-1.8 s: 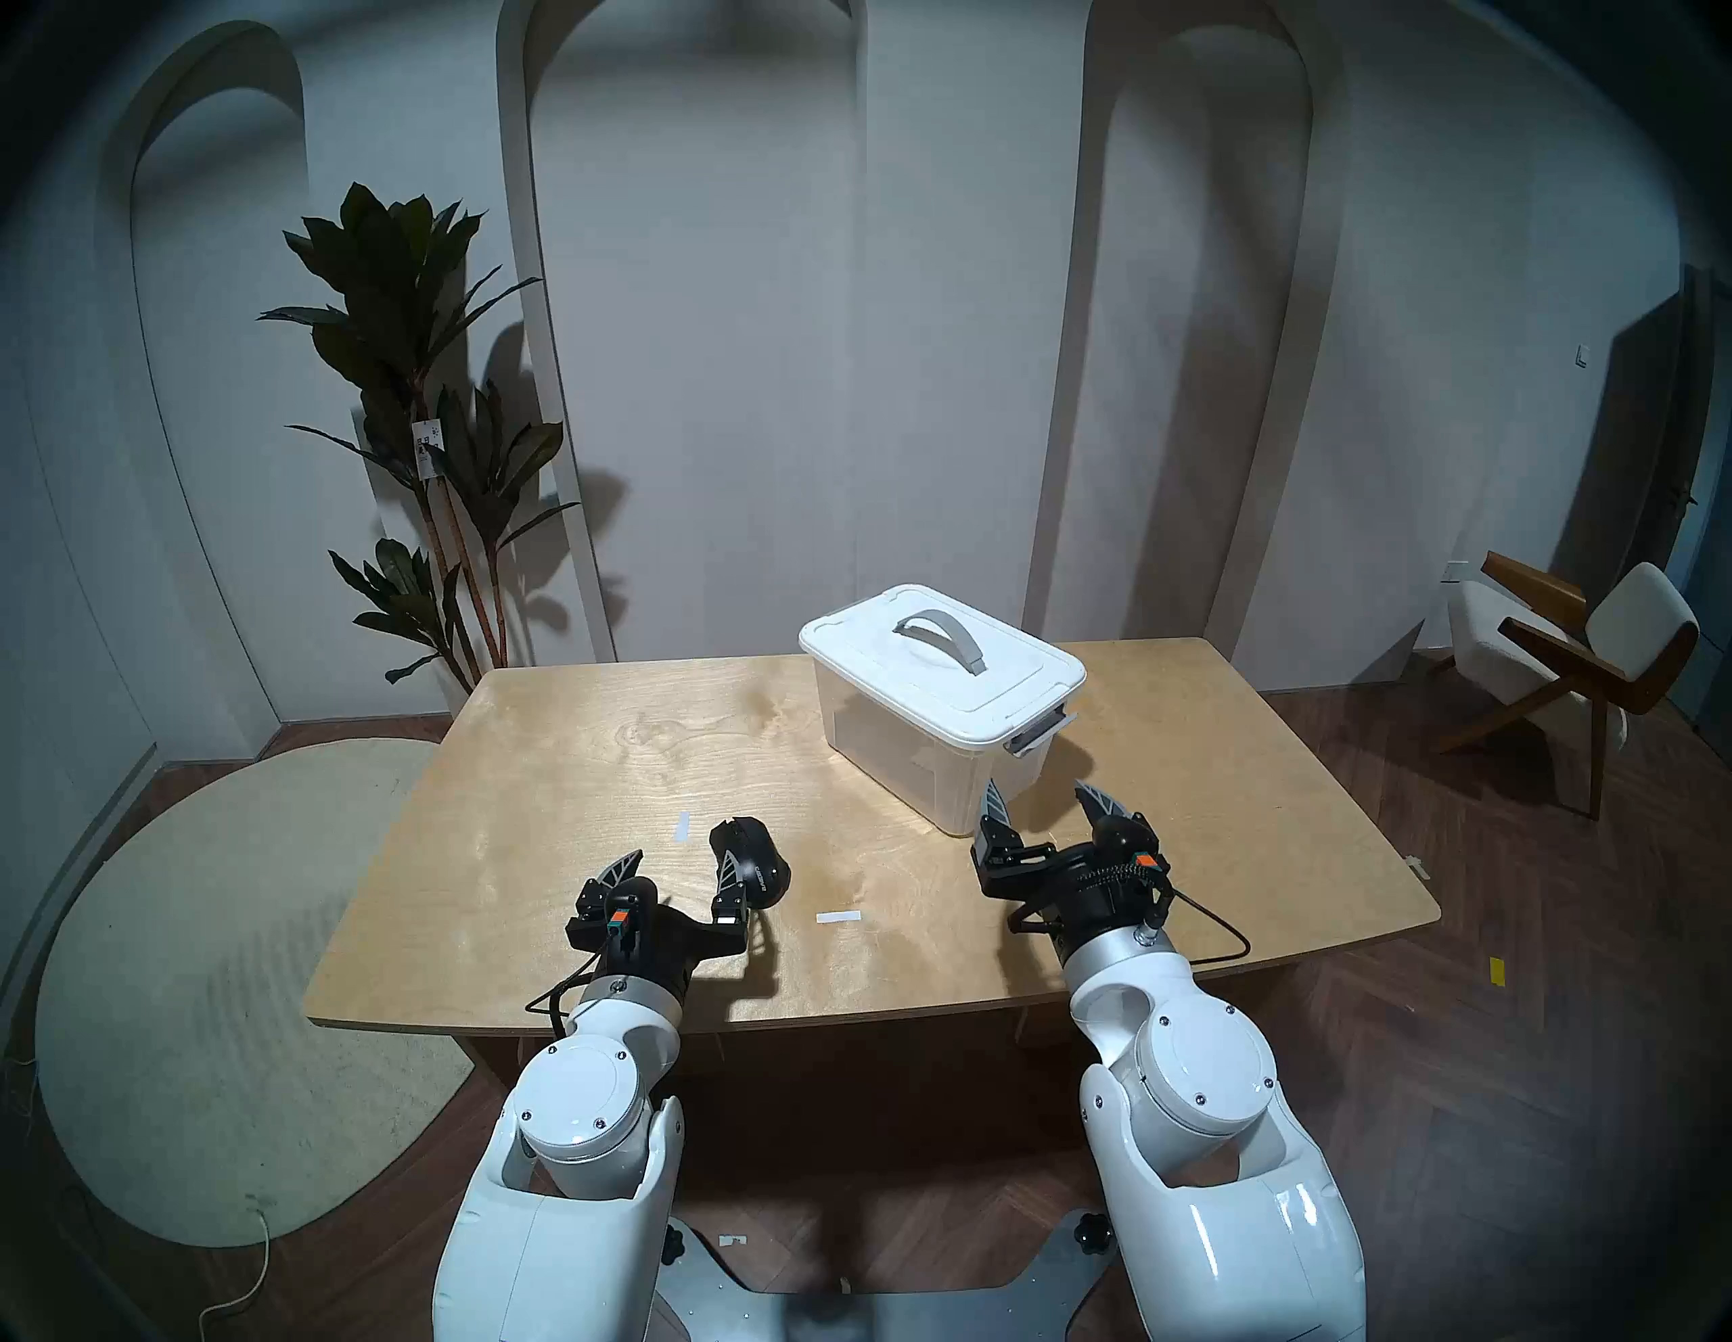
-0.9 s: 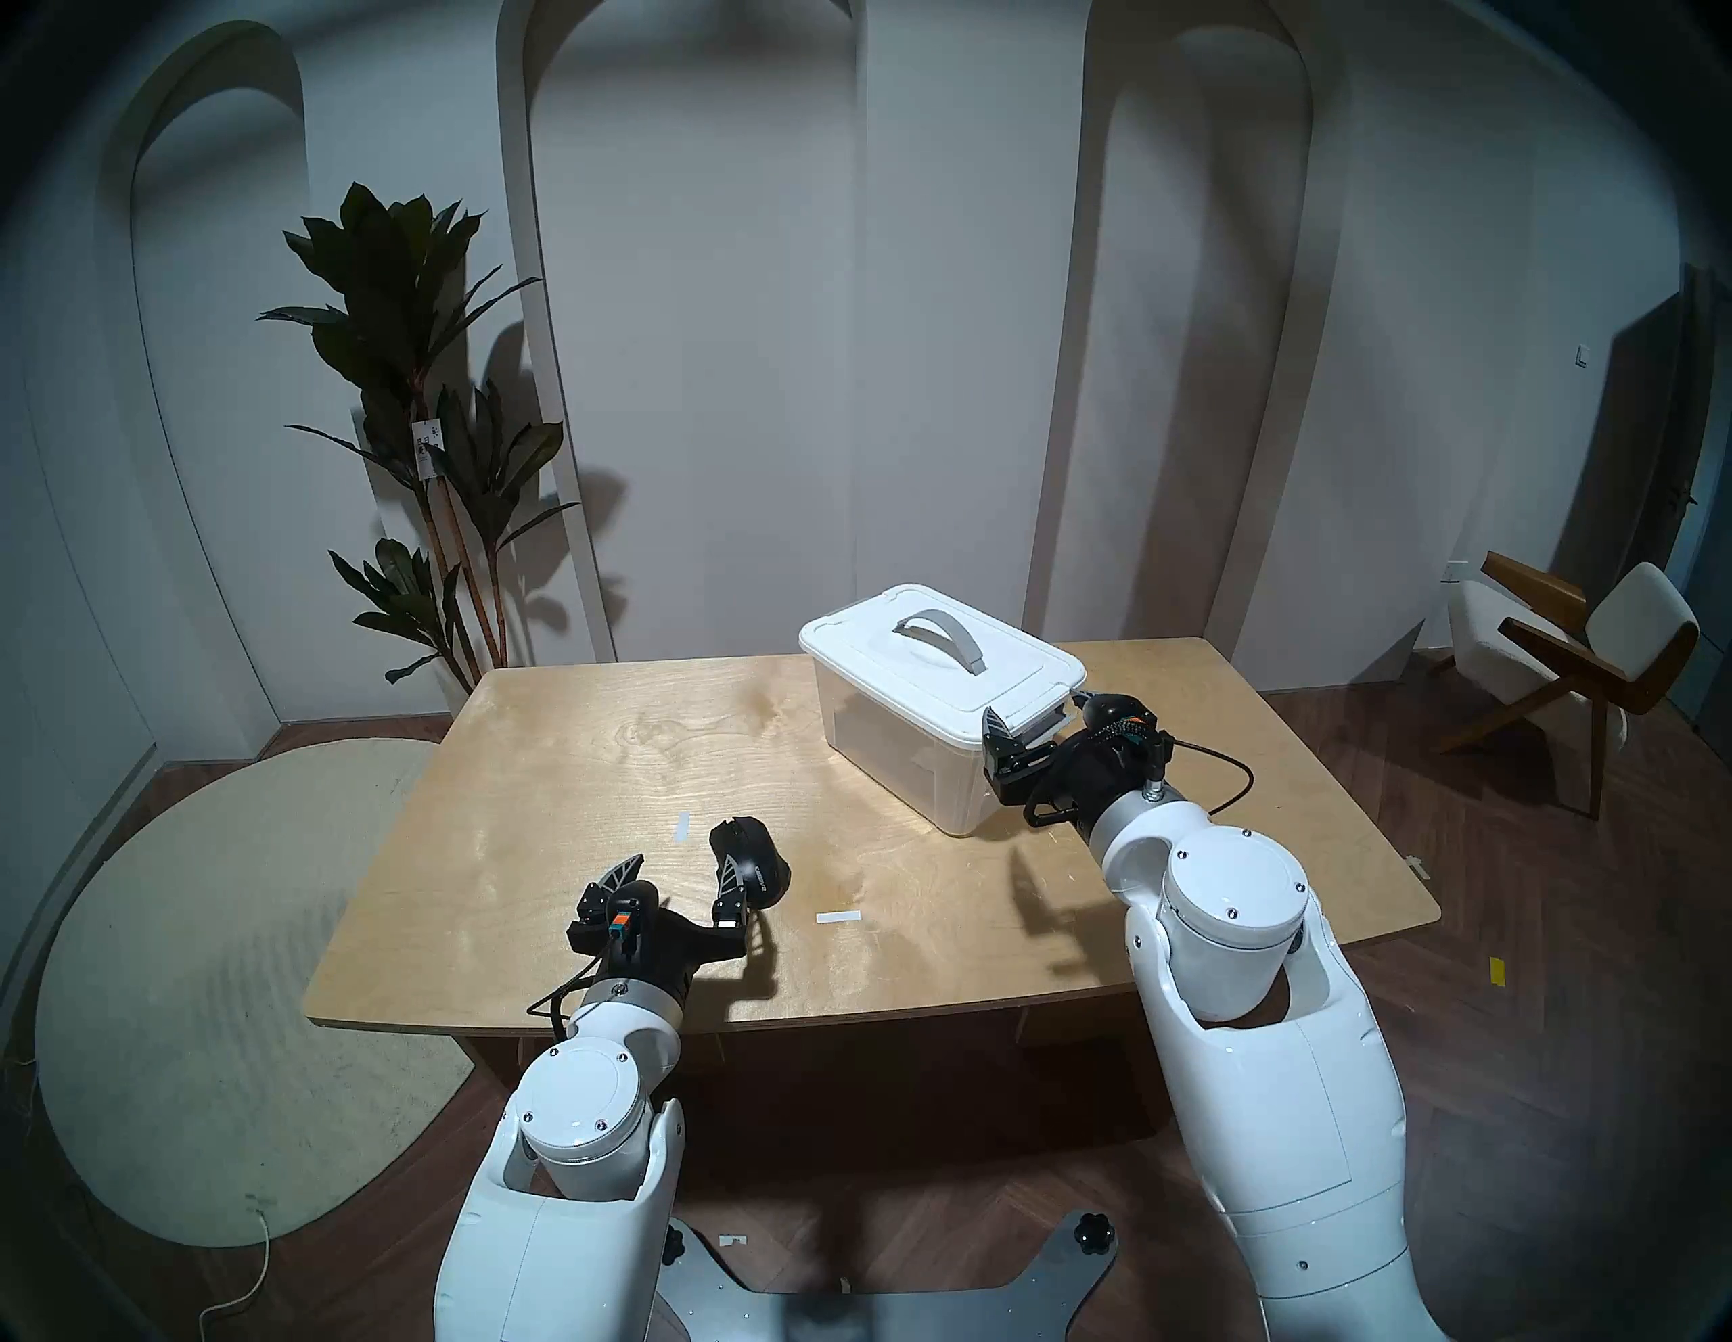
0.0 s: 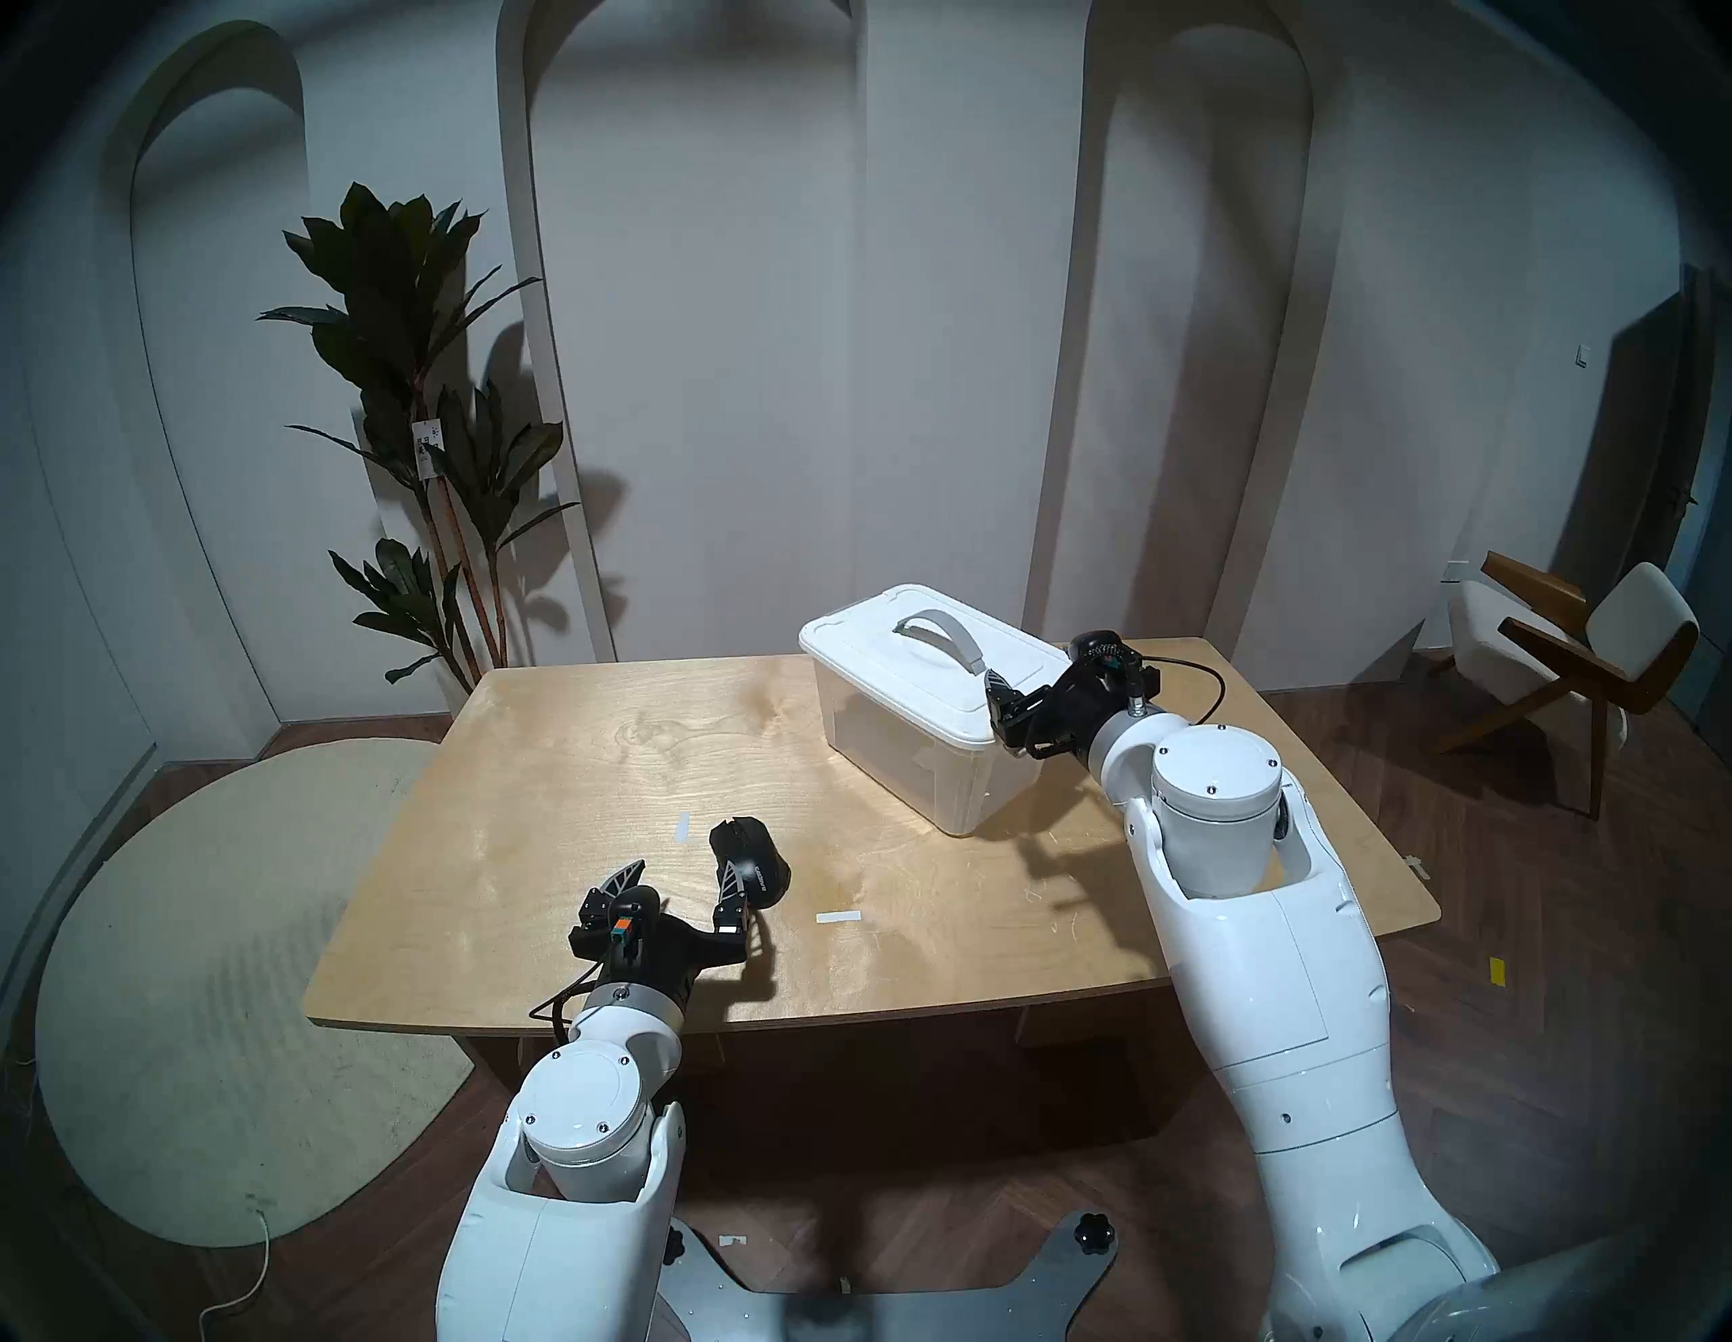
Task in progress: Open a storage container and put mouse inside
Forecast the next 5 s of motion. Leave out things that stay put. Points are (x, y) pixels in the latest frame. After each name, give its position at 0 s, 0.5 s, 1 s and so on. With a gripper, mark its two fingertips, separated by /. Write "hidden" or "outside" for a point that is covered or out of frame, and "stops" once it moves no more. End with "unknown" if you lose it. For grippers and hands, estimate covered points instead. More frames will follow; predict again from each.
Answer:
robot's right gripper: (1051, 648)/(980, 672) (1049, 627)/(981, 650) (1026, 624)/(962, 640) (1011, 635)/(951, 642) (972, 645)/(970, 646) (961, 616)/(959, 617) (927, 594)/(925, 594) (940, 563)/(882, 573) (953, 618)/(895, 624) (965, 633)/(906, 640) (935, 628)/(925, 629)

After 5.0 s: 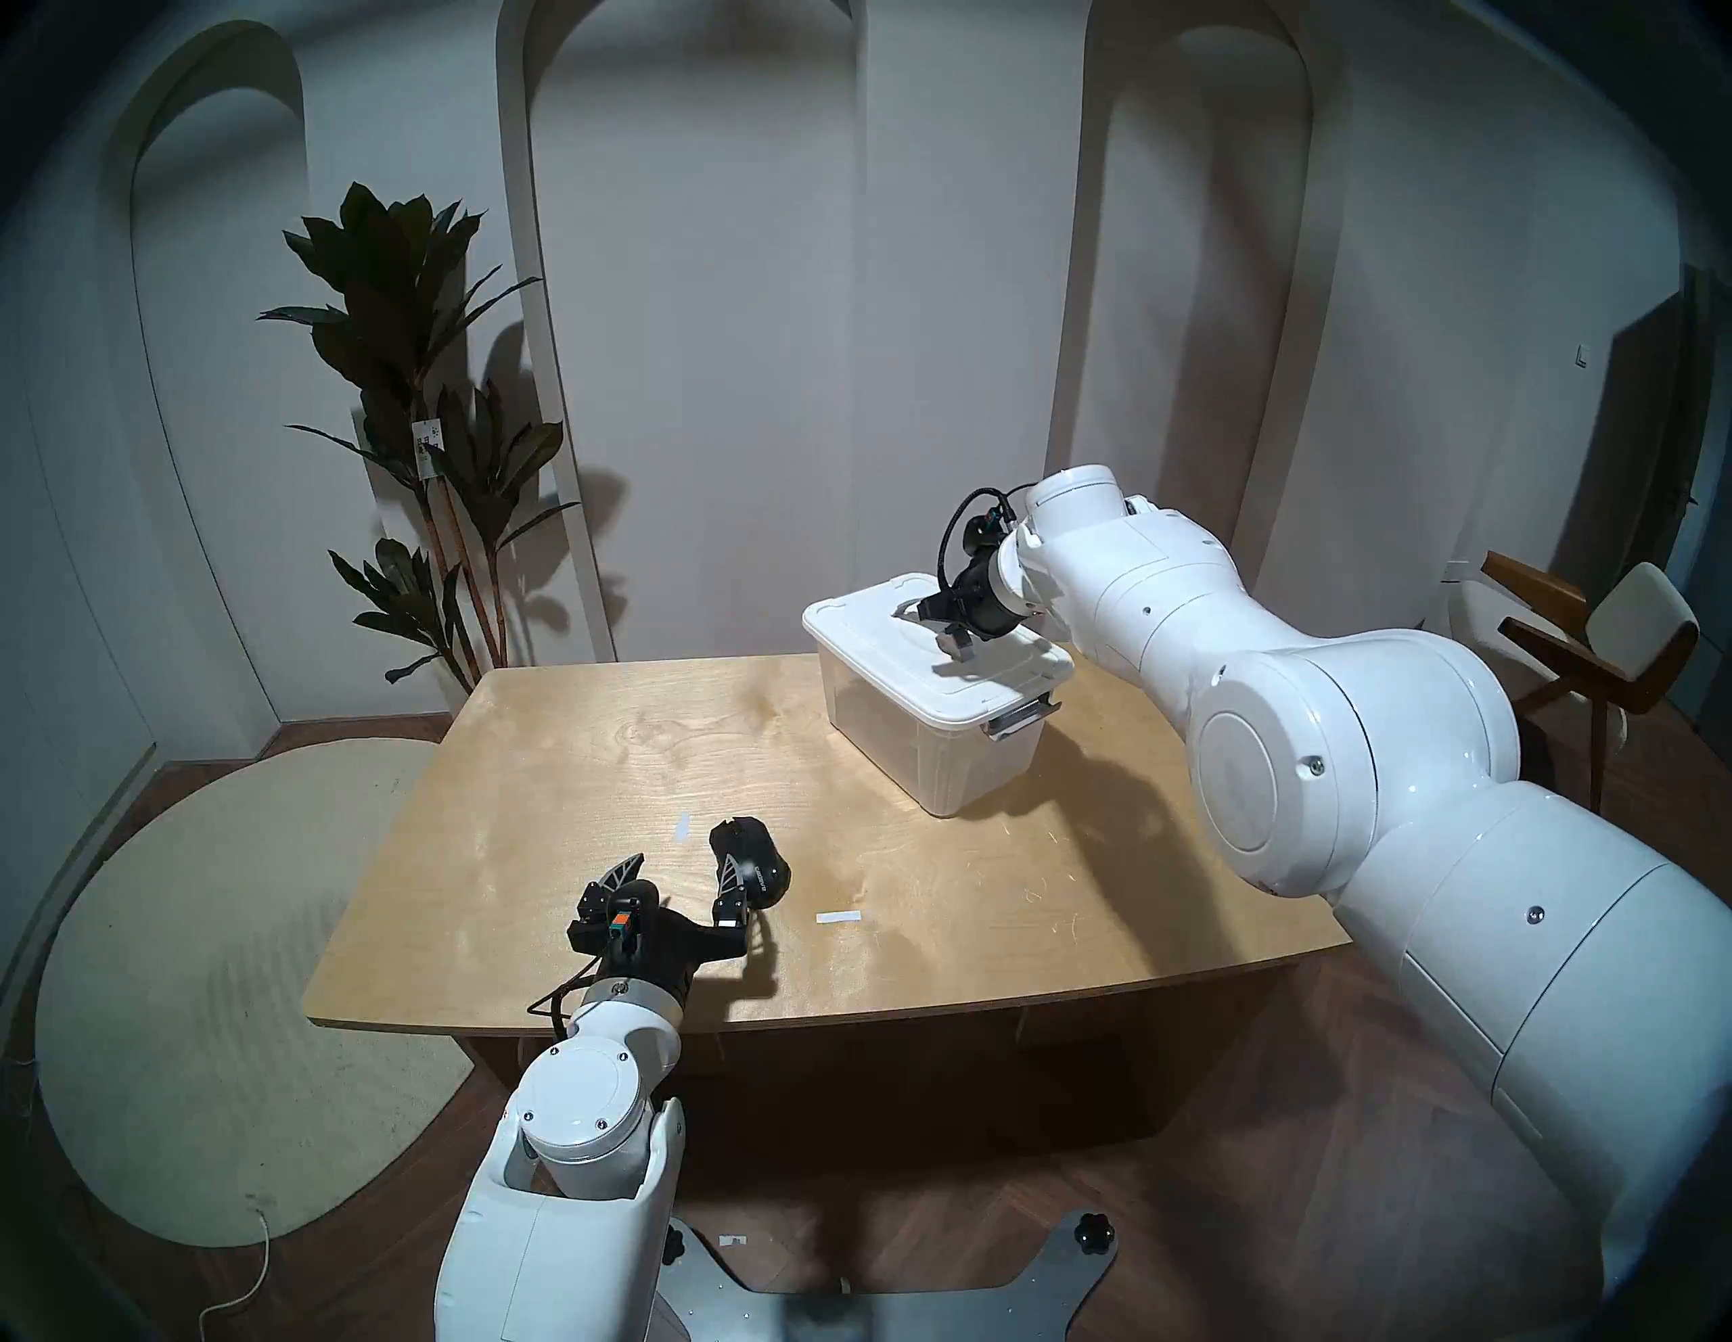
white lid with grey handle: (936, 644) (899, 633) (993, 615) (1088, 597) (1150, 648) (1160, 738) (1156, 771) stops
robot's left gripper: (637, 861)/(718, 862) (636, 860)/(718, 861) (637, 860)/(718, 861) (637, 862)/(718, 863) (637, 863)/(718, 864) (637, 861)/(718, 862) (637, 862)/(718, 863) (638, 866)/(719, 867) (638, 869)/(719, 870) (644, 871)/(725, 871) (682, 889)/(762, 888)
robot's right gripper: (935, 628)/(925, 629) (913, 615)/(903, 616) (954, 548)/(945, 549) (1076, 531)/(1067, 531) (1177, 642)/(1168, 642) (1164, 705)/(1154, 705) (1185, 682)/(1127, 688) (1201, 659)/(1141, 670) (1256, 675)/(1191, 686) (1311, 680)/(1239, 688) (1364, 681)/(1283, 682)

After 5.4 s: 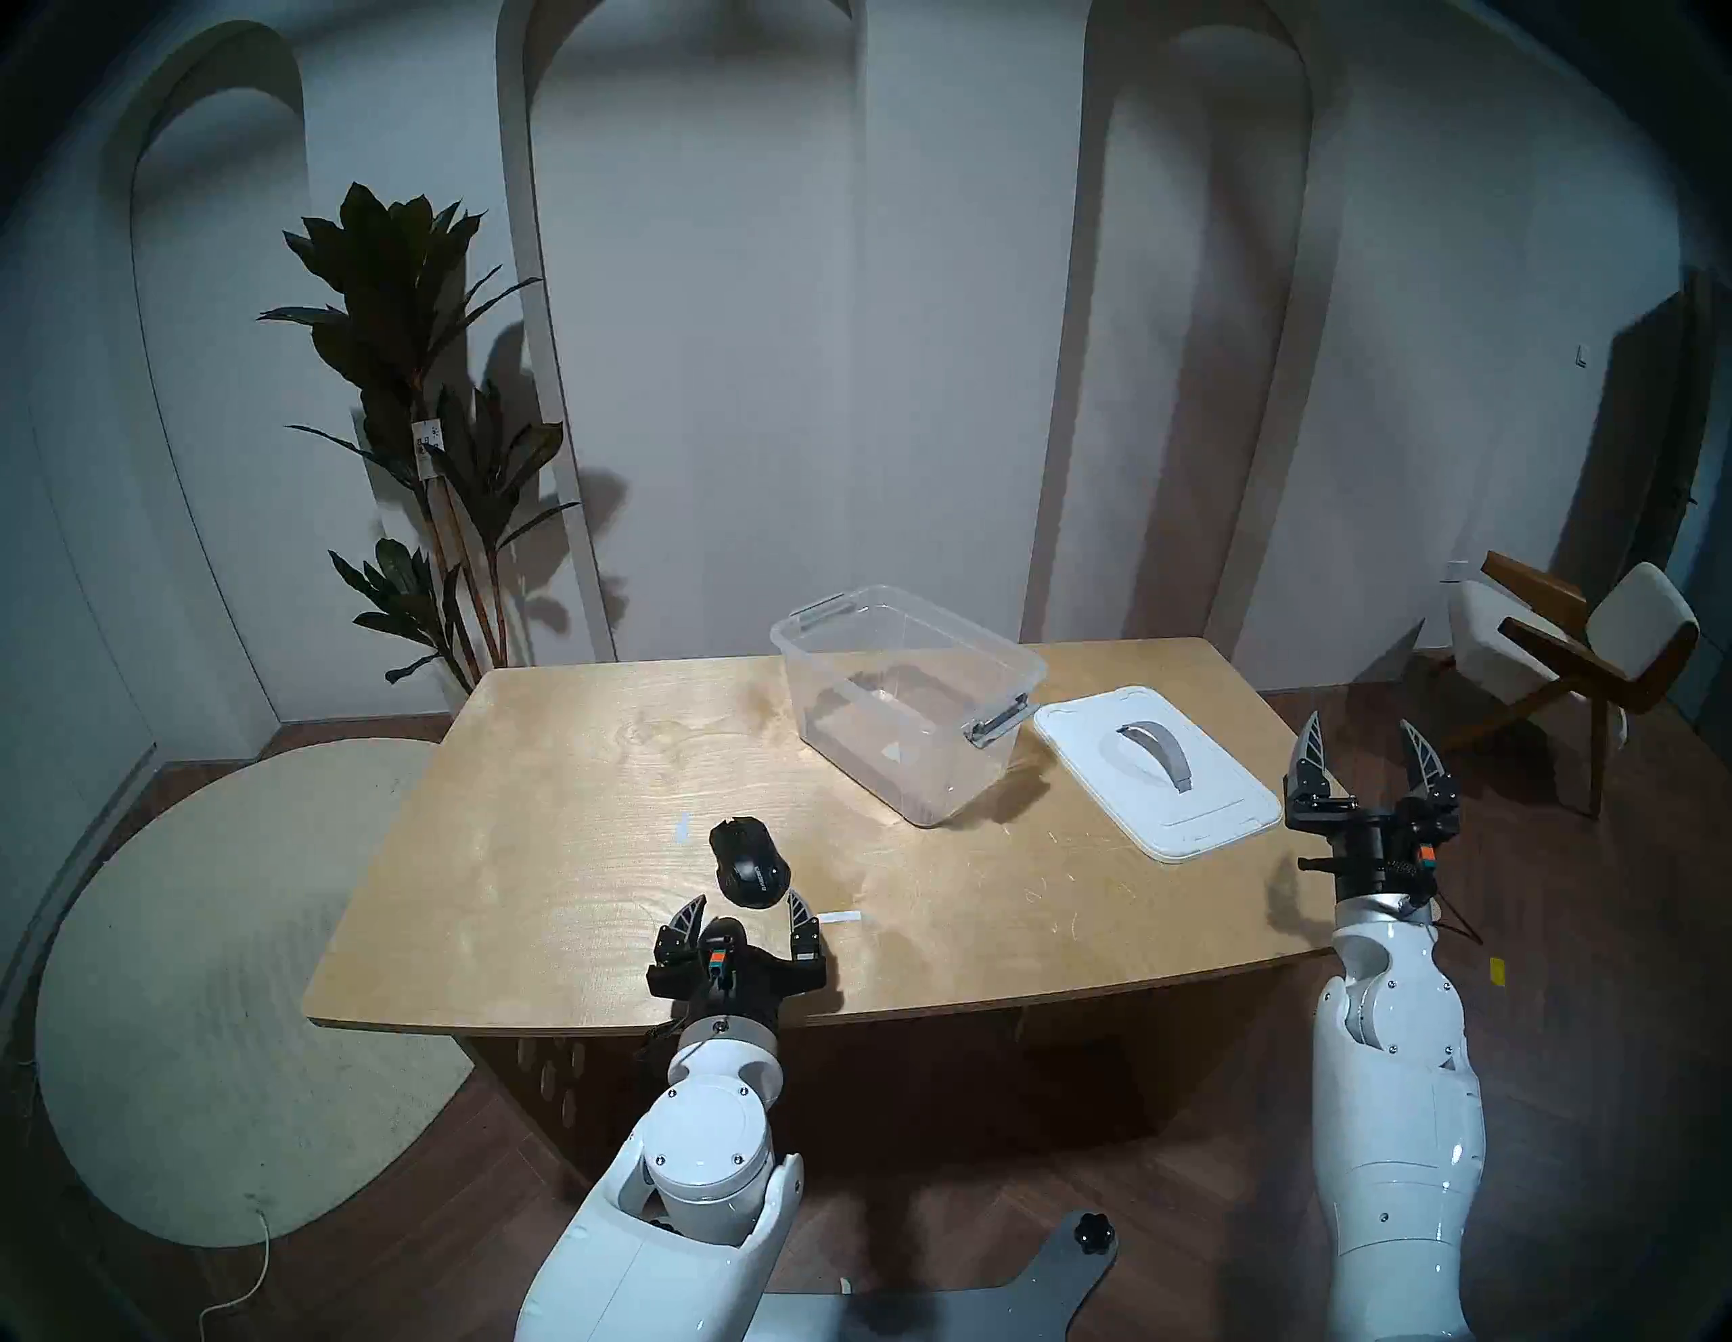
black computer mouse: (750, 860) (750, 860) (750, 860) (750, 860) (743, 859) (736, 858) (729, 849) (723, 840) (717, 833) stops
robot's left gripper: (700, 901)/(781, 897) (709, 915)/(790, 904) (711, 866)/(794, 853) (716, 884)/(798, 874) (700, 887)/(778, 876) (705, 901)/(780, 883) (679, 889)/(755, 877) (700, 855)/(776, 853) (644, 841)/(720, 850) (677, 835)/(748, 857) (640, 828)/(708, 857)
robot's right gripper: (1388, 713)/(1305, 707) (1396, 720)/(1310, 713) (1401, 708)/(1314, 701) (1375, 699)/(1298, 687) (1376, 688)/(1300, 676) stops

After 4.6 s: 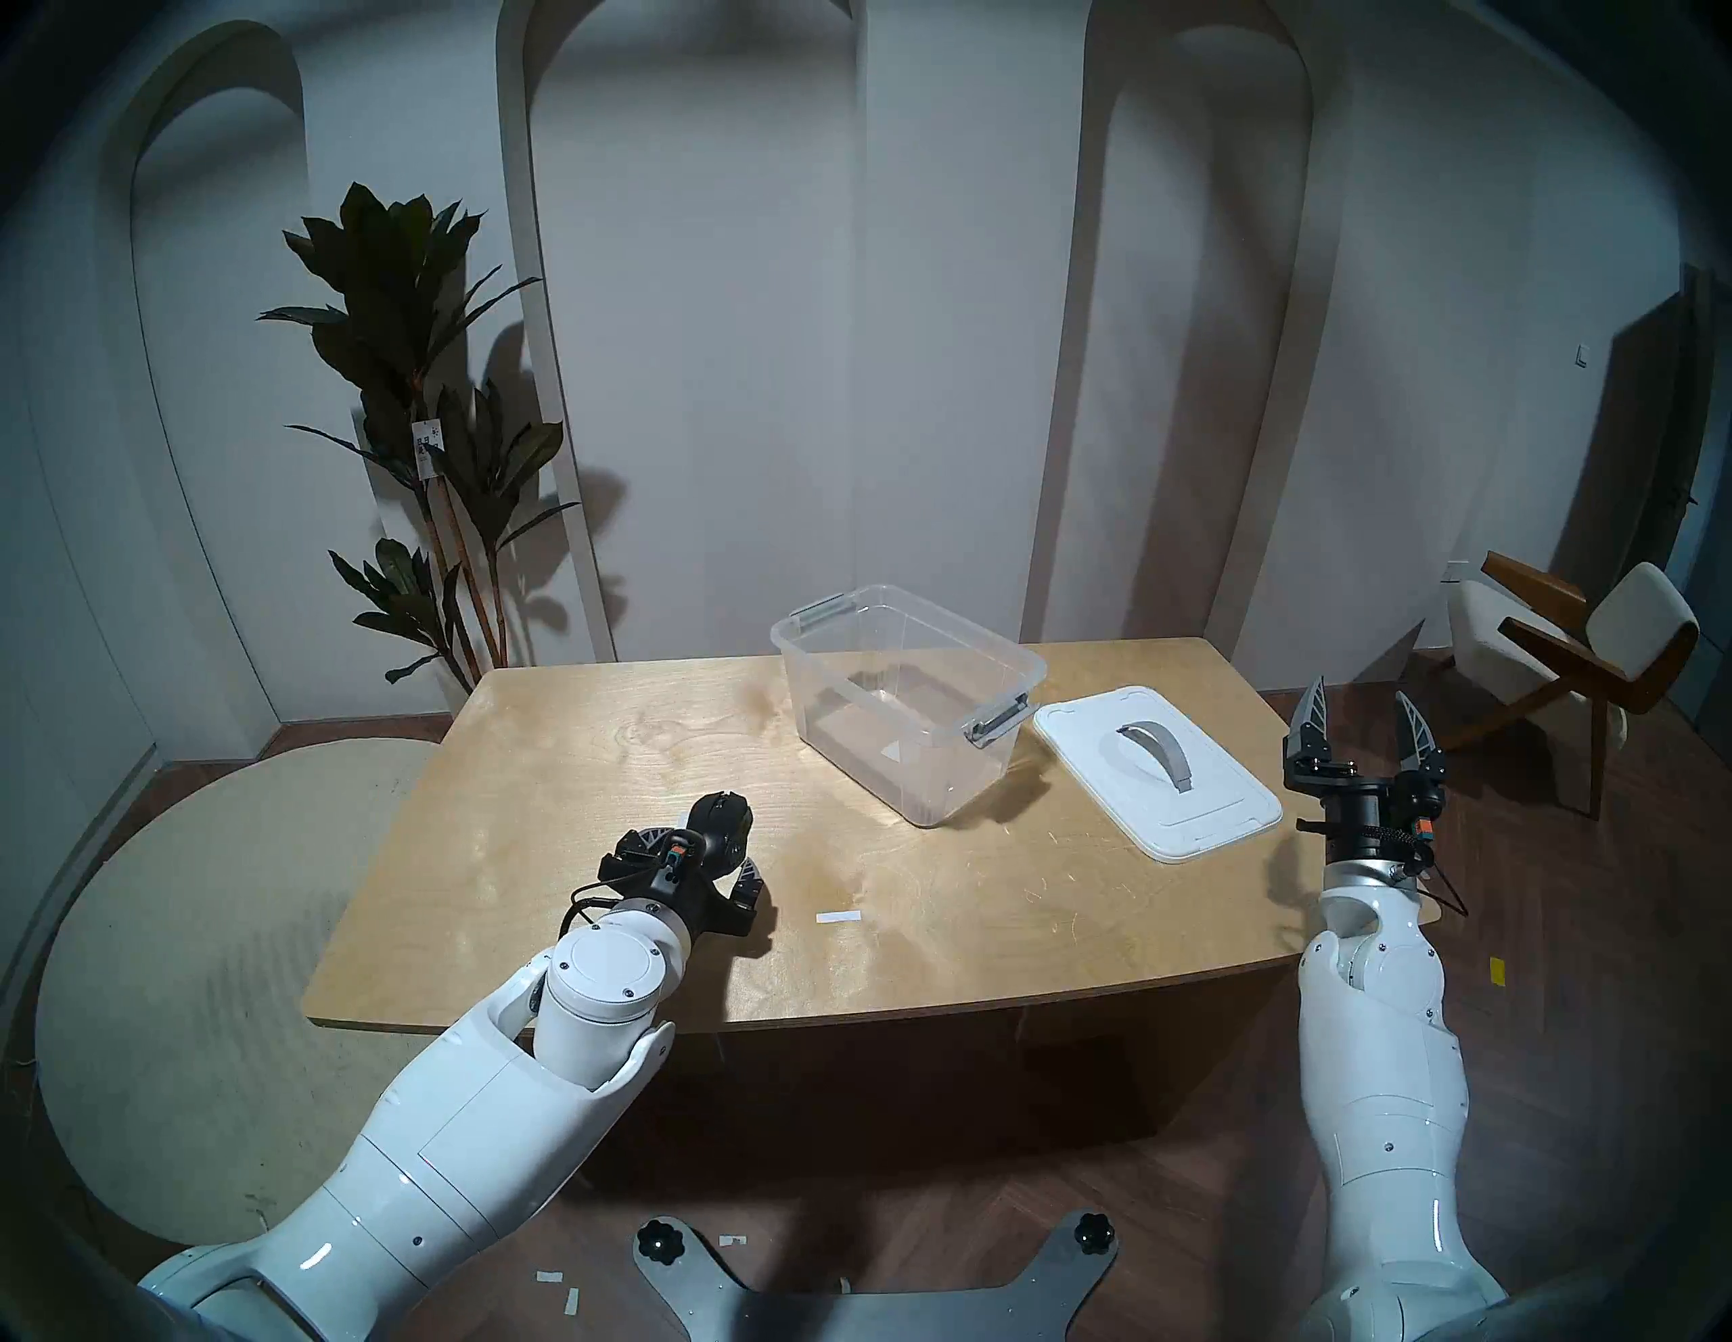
black computer mouse: (717, 833) (706, 825) (706, 825) (695, 814) (688, 804) (683, 795) (682, 780) (681, 755) (677, 720) (682, 647) (715, 620)
robot's left gripper: (667, 837)/(737, 863) (647, 826)/(714, 854) (659, 838)/(720, 873) (635, 812)/(690, 849) (639, 806)/(685, 848) (638, 792)/(682, 831) (639, 775)/(684, 808) (654, 762)/(674, 780) (649, 728)/(669, 748) (650, 654)/(671, 677) (687, 615)/(709, 637)

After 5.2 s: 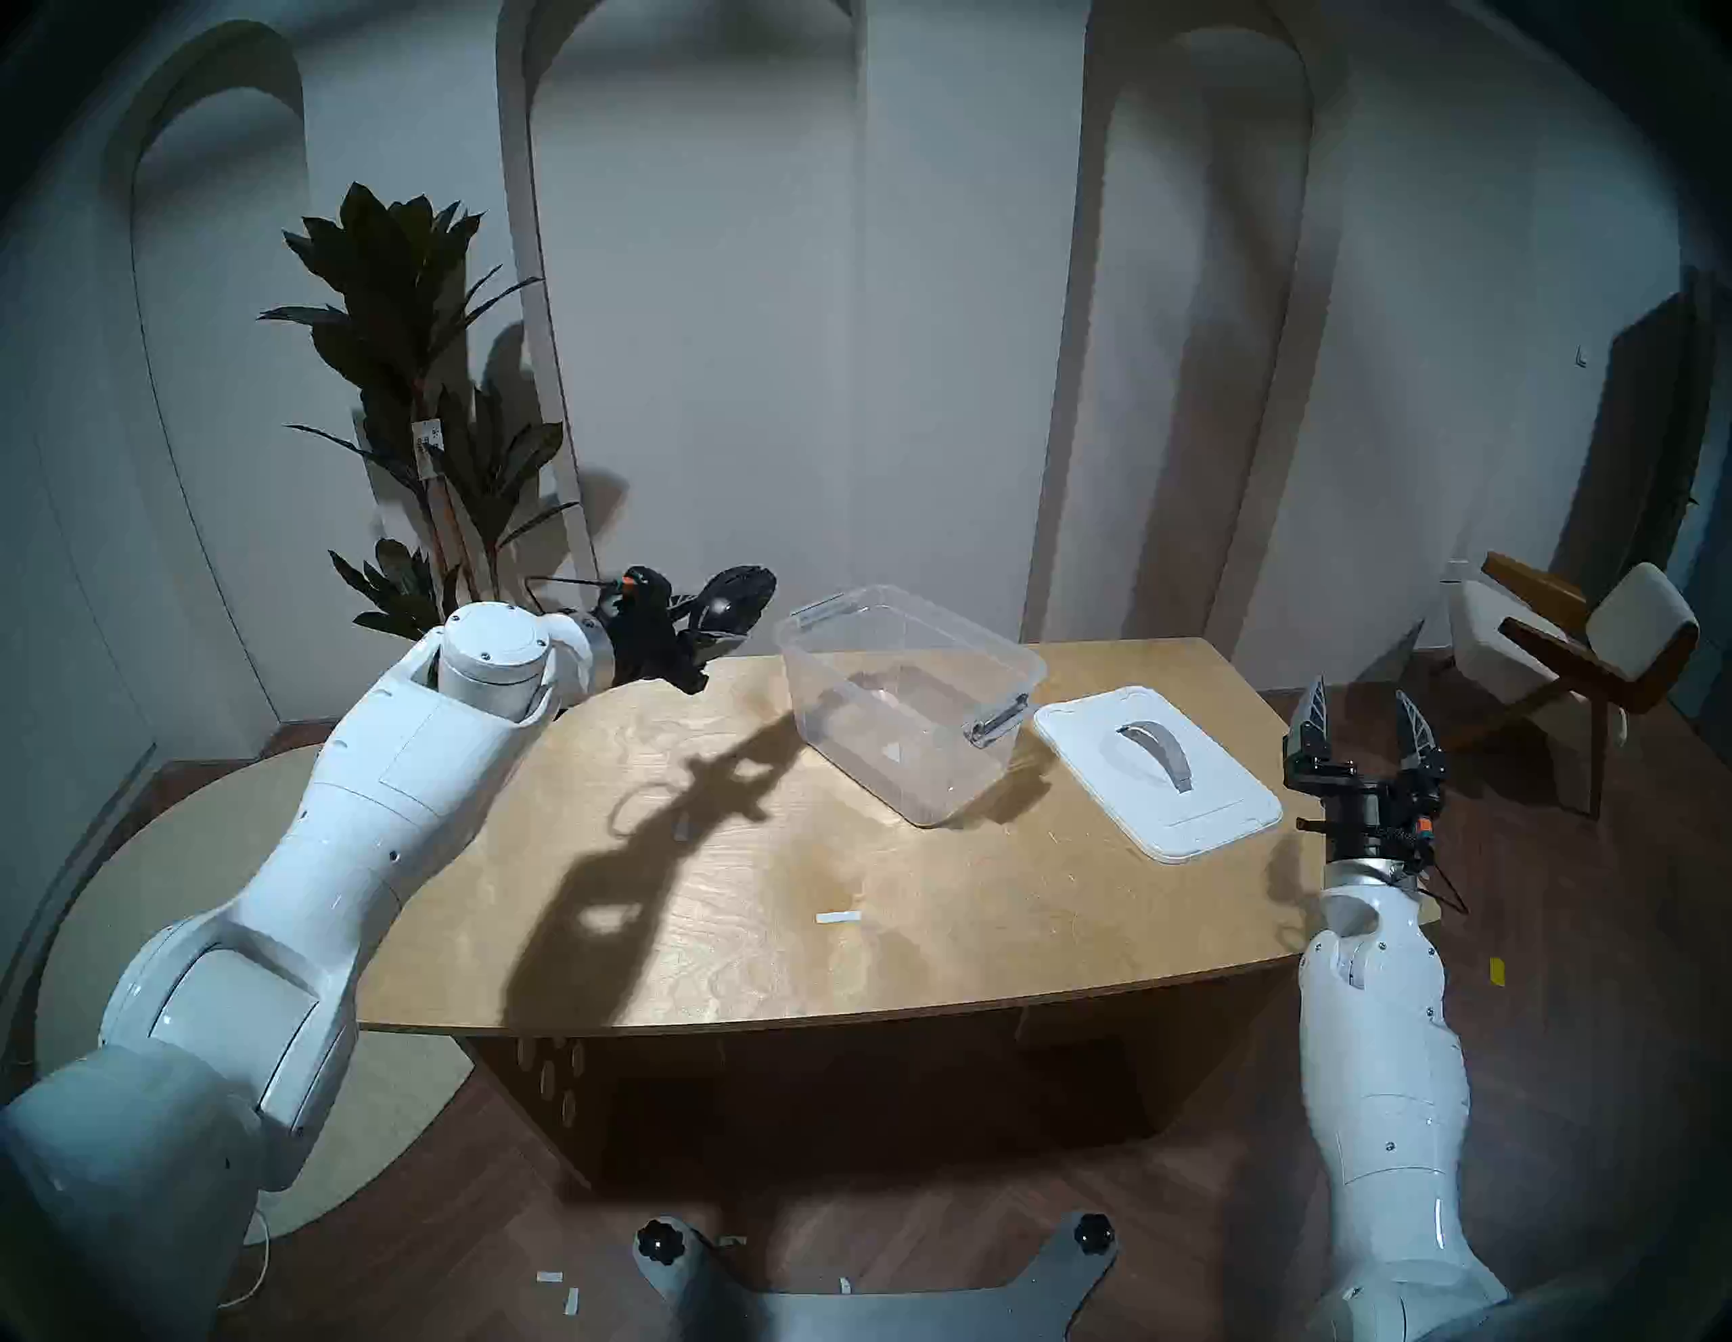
black computer mouse: (728, 609) (782, 582) (842, 603) (865, 704) (881, 749) stops
robot's left gripper: (699, 610)/(721, 631) (753, 584)/(774, 606) (816, 599)/(836, 621) (847, 619)/(868, 637) (815, 516)/(867, 559) (726, 495)/(789, 530) (676, 514)/(747, 542) (647, 528)/(725, 552) (638, 574)/(715, 597) stops
robot's right gripper: (1384, 684)/(1308, 671) (1384, 684)/(1308, 671) (1384, 684)/(1307, 671) (1384, 684)/(1307, 671) (1384, 684)/(1307, 671) (1383, 685)/(1306, 672) (1363, 666)/(1289, 651) (1363, 666)/(1296, 644) (1310, 656)/(1246, 639) stops

